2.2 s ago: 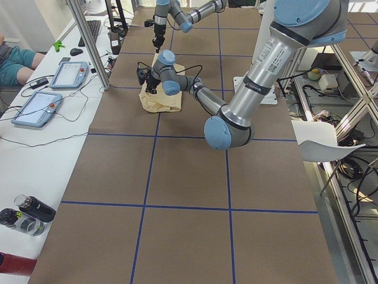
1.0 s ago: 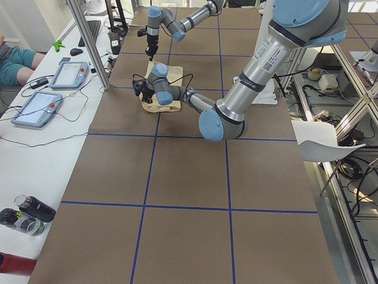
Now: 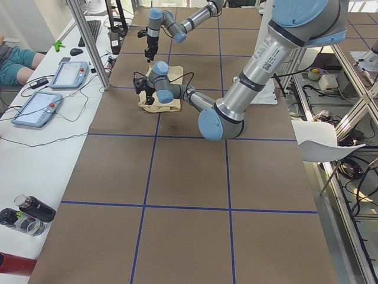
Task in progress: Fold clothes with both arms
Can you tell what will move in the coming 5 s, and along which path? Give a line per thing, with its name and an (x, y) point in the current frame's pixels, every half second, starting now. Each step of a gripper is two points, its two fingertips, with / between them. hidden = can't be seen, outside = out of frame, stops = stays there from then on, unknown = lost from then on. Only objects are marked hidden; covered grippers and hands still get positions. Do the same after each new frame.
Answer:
cream yellow shirt: (162, 89) (162, 89) (162, 89) (162, 89) (162, 89) (162, 89) (162, 89) (162, 89) (167, 89) (173, 89) (186, 90)
robot's left gripper: (146, 104)/(143, 92) (148, 99)/(145, 86) (152, 94)/(148, 80) (153, 93)/(150, 80) (154, 94)/(150, 80) (154, 96)/(150, 83) (155, 97)/(151, 84) (155, 98)/(151, 84) (155, 98)/(151, 84) (156, 99)/(153, 86) (159, 103)/(155, 90)
robot's right gripper: (149, 63)/(152, 61) (151, 62)/(158, 58) (170, 67)/(175, 63) (179, 70)/(184, 66) (180, 72)/(185, 67) (178, 71)/(183, 67) (178, 72)/(183, 67) (177, 73)/(181, 70) (179, 71)/(179, 71) (192, 67)/(192, 67) (212, 72)/(213, 72)

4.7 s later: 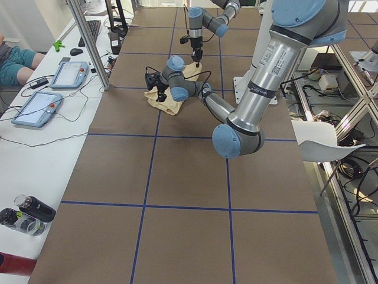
cream yellow shirt: (175, 89) (192, 91) (196, 92) (199, 92) stops
robot's left gripper: (157, 101)/(154, 87) (160, 105)/(156, 91) (160, 106)/(156, 92) (162, 106)/(159, 93) (168, 108)/(165, 95) (170, 108)/(167, 95) (180, 101)/(178, 88) (183, 110)/(181, 97) (182, 116)/(180, 103) stops
robot's right gripper: (199, 68)/(199, 68) (218, 74)/(218, 74) (222, 77)/(224, 74) (210, 71)/(215, 67) (194, 64)/(199, 61) (184, 61)/(188, 58) (178, 61)/(182, 57) stops

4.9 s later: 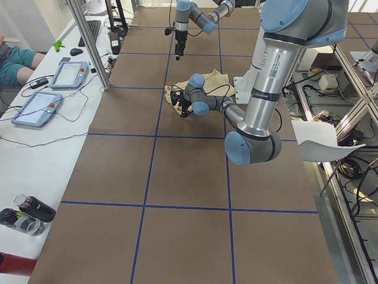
cream yellow shirt: (200, 92) (200, 91) (200, 91) (199, 91) (195, 91) (190, 92) (186, 93) (182, 93) (179, 93) stops
robot's left gripper: (181, 116)/(180, 106) (181, 115)/(179, 107) (180, 111)/(180, 109) (177, 109)/(177, 109) (166, 104)/(166, 104) (160, 95)/(160, 95) (152, 94)/(152, 94) (145, 96)/(145, 96) (139, 102)/(137, 94) (146, 106)/(145, 92) (149, 105)/(149, 92)
robot's right gripper: (178, 61)/(182, 57) (178, 60)/(182, 56) (178, 60)/(181, 56) (177, 59)/(181, 55) (176, 58)/(180, 54) (175, 58)/(180, 54) (175, 57)/(179, 53) (174, 57)/(179, 53) (177, 61)/(180, 57) (183, 71)/(185, 65) (192, 80)/(191, 72)

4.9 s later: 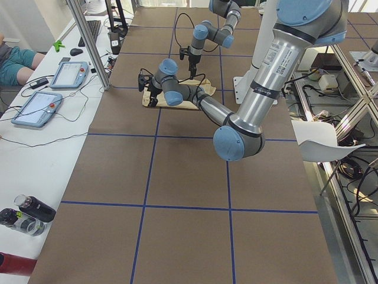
robot's left gripper: (149, 105)/(149, 92) (150, 106)/(149, 92) (150, 106)/(149, 92) (150, 105)/(150, 92) (150, 105)/(150, 91) (150, 106)/(150, 92) (150, 106)/(150, 93) (150, 106)/(150, 92) (150, 105)/(150, 92) (152, 103)/(151, 89) (167, 97)/(165, 83)
robot's right gripper: (191, 80)/(190, 71) (197, 85)/(195, 76) (199, 85)/(197, 76) (199, 82)/(196, 72) (194, 74)/(192, 64) (182, 73)/(180, 64) (169, 78)/(168, 69) (167, 79)/(165, 70) (166, 76)/(164, 67) (165, 72)/(164, 64) (170, 67)/(172, 60)

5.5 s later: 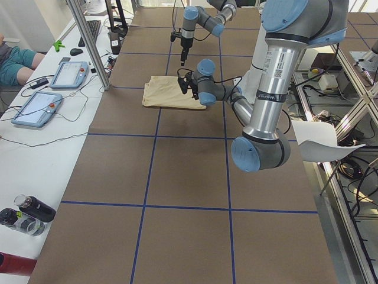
robot's left gripper: (192, 97)/(186, 84) (202, 106)/(196, 94) (207, 110)/(201, 98) (209, 109)/(203, 97) (207, 108)/(202, 98) (203, 105)/(202, 103) (202, 103)/(202, 102) stops
robot's right gripper: (182, 66)/(185, 60) (189, 65)/(192, 60) (191, 64)/(193, 59) (191, 64)/(193, 58) (192, 64)/(194, 58) (192, 64)/(194, 59) (196, 67)/(199, 62) (201, 76)/(206, 70) (198, 84)/(205, 79) (200, 87)/(207, 81) (202, 87)/(209, 81)

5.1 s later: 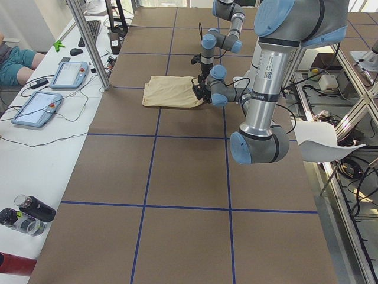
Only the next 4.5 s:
cream yellow shirt: (177, 92) (177, 92) (177, 92) (177, 92) (177, 92) (177, 92) (177, 92) (178, 91) (182, 91) (187, 91)
robot's left gripper: (203, 100)/(202, 99) (203, 100)/(202, 100) (203, 100)/(202, 100) (203, 100)/(202, 100) (203, 100)/(202, 100) (203, 101)/(202, 100) (203, 101)/(203, 100) (203, 99)/(203, 99) (206, 93)/(206, 92) (218, 92)/(217, 91)
robot's right gripper: (202, 87)/(209, 81) (203, 88)/(210, 81) (204, 88)/(212, 82) (204, 89)/(212, 83) (205, 89)/(212, 83) (205, 89)/(211, 84) (206, 87)/(208, 86) (206, 85)/(206, 85) (208, 83)/(208, 83) (214, 83)/(214, 82)

